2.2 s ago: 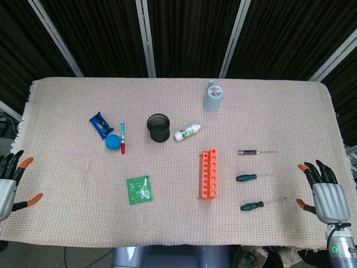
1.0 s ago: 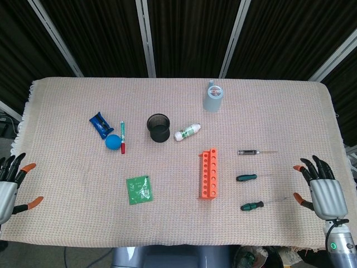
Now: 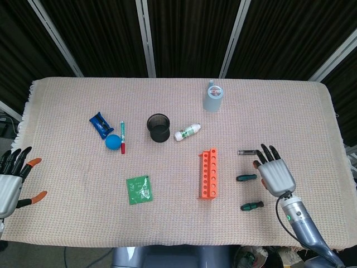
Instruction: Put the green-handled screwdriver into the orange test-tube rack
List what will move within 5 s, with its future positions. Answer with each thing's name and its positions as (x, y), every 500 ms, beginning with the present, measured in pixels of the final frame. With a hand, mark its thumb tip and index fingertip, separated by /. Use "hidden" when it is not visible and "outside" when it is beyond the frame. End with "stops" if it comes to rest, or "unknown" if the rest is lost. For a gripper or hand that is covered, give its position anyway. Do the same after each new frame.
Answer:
green-handled screwdriver: (250, 178) (250, 178) (250, 178) (250, 176) (250, 176) (250, 177) (250, 177) (251, 176) (247, 173) (235, 168) (229, 164)
right robot hand: (262, 180)/(255, 167) (248, 178)/(243, 169) (240, 179)/(236, 170) (239, 179)/(235, 170) (240, 179)/(235, 170) (240, 180)/(237, 171) (241, 180)/(239, 172) (242, 179)/(240, 172) (241, 176)/(239, 169) (232, 172)/(232, 162) (227, 168)/(228, 157)

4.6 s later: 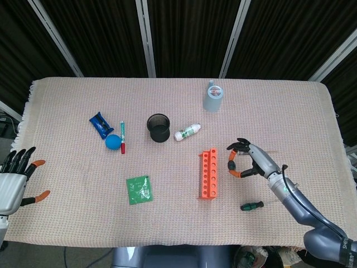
green-handled screwdriver: (232, 166) (227, 163) (222, 161) (219, 160) (219, 159) (218, 160) (220, 162) (221, 162) (218, 165) (216, 169) (213, 168)
right robot hand: (230, 171)/(230, 160) (226, 167)/(227, 156) (221, 164)/(222, 153) (217, 163)/(218, 152) (217, 162)/(218, 152) (217, 163)/(218, 153) (218, 166)/(219, 155) (219, 167)/(220, 156) (216, 170)/(217, 159) (214, 174)/(215, 163) (213, 178)/(210, 156)

